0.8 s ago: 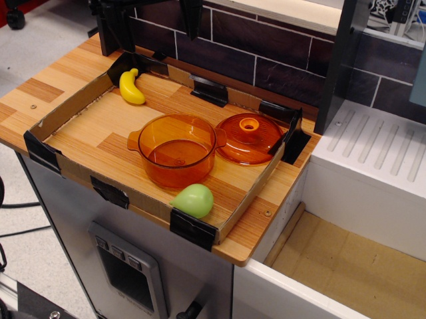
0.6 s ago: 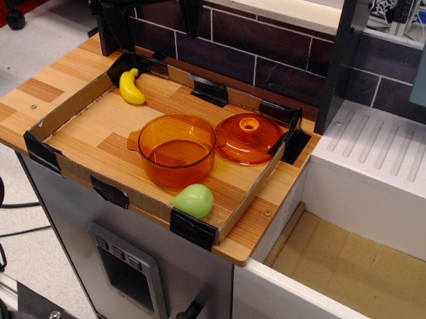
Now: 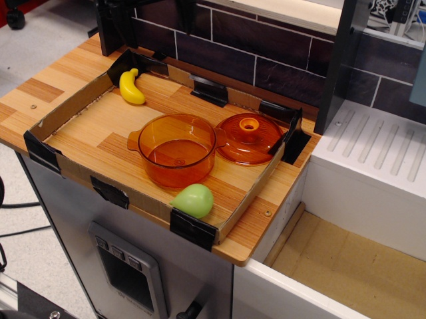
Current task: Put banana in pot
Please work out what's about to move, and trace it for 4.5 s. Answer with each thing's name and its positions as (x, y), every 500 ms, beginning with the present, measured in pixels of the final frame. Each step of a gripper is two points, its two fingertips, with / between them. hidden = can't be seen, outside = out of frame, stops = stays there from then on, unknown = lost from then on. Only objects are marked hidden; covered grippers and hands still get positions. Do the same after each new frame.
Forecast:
yellow toy banana: (130, 88) (130, 88) (130, 88) (130, 88) (130, 89) (137, 73) (149, 46) (160, 84) (164, 119) (168, 151)
black robot gripper: (133, 47)/(188, 34) (118, 63)/(168, 51) (109, 78)/(153, 66) (109, 95)/(151, 83) (115, 106)/(147, 98) (127, 92)/(152, 85) (140, 69)/(166, 60) (150, 107)/(178, 99) (150, 128)/(183, 119) (145, 123)/(195, 111)

